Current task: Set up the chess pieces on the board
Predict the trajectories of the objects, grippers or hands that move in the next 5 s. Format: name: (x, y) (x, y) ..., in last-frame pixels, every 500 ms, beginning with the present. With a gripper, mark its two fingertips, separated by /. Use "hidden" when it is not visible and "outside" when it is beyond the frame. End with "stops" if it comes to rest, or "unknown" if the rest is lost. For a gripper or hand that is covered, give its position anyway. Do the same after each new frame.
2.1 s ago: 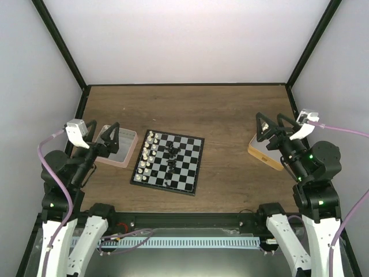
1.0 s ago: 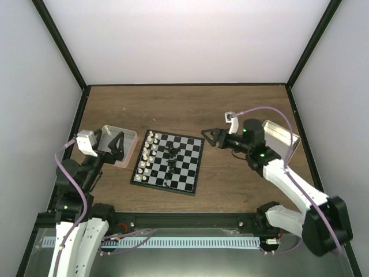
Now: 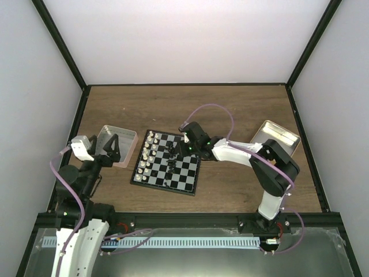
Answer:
tall black chess piece: (178, 150) (178, 150) hidden hidden (194, 158) (194, 159) (194, 159) (194, 159) hidden hidden hidden
right gripper: (176, 153)/(177, 147) (179, 152)/(179, 149) (184, 153)/(185, 150) (189, 156)/(191, 154) (192, 159)/(196, 158) (192, 159)/(196, 159) (189, 158)/(195, 158) (183, 158)/(187, 156) (174, 162)/(177, 159) (171, 169)/(175, 165) (173, 167)/(176, 164)

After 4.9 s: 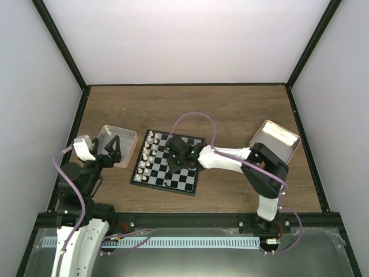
right gripper: (172, 167)/(175, 164) (177, 165)/(179, 163) (181, 163)/(183, 161) (185, 158)/(187, 156) (188, 145)/(191, 143) (188, 143)/(192, 142) (185, 144)/(189, 141) (173, 150)/(177, 147) (166, 173)/(170, 170) (165, 180)/(169, 178) (166, 180)/(169, 177)

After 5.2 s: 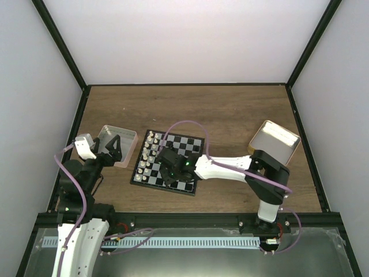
right gripper: (166, 179)/(169, 177) (175, 162)/(178, 160) (185, 155)/(188, 153) (185, 153)/(188, 151) (185, 151)/(189, 150) (186, 150)/(189, 149) (186, 149)/(190, 148) (186, 149)/(190, 148) (185, 149)/(191, 148) (181, 148)/(187, 147) (174, 150)/(179, 148)

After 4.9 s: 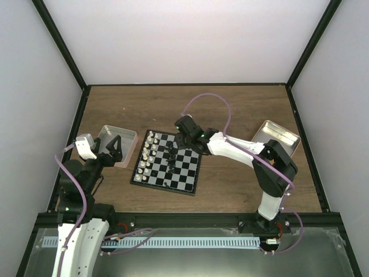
left gripper: (99, 138)/(119, 136) (99, 138)/(119, 136) (99, 138)/(119, 136) (99, 138)/(119, 136) (99, 138)/(119, 136) (99, 138)/(119, 136) (99, 138)/(119, 136) (99, 138)/(119, 136) (99, 138)/(119, 136) (99, 138)/(120, 136) (110, 138)/(126, 137)
right gripper: (178, 148)/(183, 146) (165, 161)/(170, 159) (157, 176)/(162, 173) (156, 179)/(161, 176) (156, 179)/(161, 176) (156, 179)/(161, 176) (155, 180)/(160, 177) (155, 182)/(160, 179) (156, 183)/(161, 180) (156, 182)/(161, 179) (161, 178)/(165, 174)

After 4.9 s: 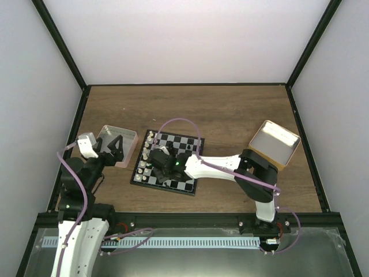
black chess rook: (167, 185) (167, 185) (167, 185) hidden hidden hidden hidden (190, 163) (192, 158) hidden hidden
left gripper: (100, 138)/(121, 136) (136, 137)/(138, 139) (163, 163)/(164, 168) (168, 182)/(168, 187) (169, 183)/(168, 186) (172, 181)/(171, 184) (183, 170)/(184, 173) (189, 161)/(191, 164) (190, 156)/(192, 160) (184, 151)/(184, 159) (179, 146)/(177, 158)
right gripper: (158, 181)/(163, 177) (169, 171)/(171, 165) (189, 167)/(189, 158) (193, 166)/(193, 157) (195, 165)/(195, 157) (196, 163)/(196, 156) (195, 159)/(195, 154) (192, 159)/(192, 154) (192, 158)/(192, 155) (195, 150)/(196, 147) (199, 142)/(199, 139)

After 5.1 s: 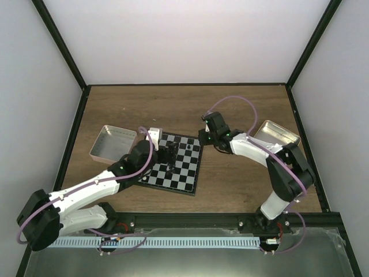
left gripper: (178, 145)/(176, 158) (179, 145)/(176, 158) (178, 146)/(175, 158) (176, 153)/(174, 164) (173, 161)/(172, 170) (173, 163)/(172, 170) (172, 165)/(171, 170) (187, 157)/(185, 162) (197, 149)/(196, 153) (198, 146)/(196, 151) (198, 145)/(195, 152)
right gripper: (199, 141)/(199, 138) (198, 143)/(198, 140) (197, 144)/(197, 139) (197, 140)/(197, 134) (198, 136)/(197, 129) (199, 139)/(198, 133) (200, 142)/(199, 136) (211, 149)/(209, 140) (220, 157)/(218, 147) (221, 161)/(219, 150) (221, 162)/(217, 151)

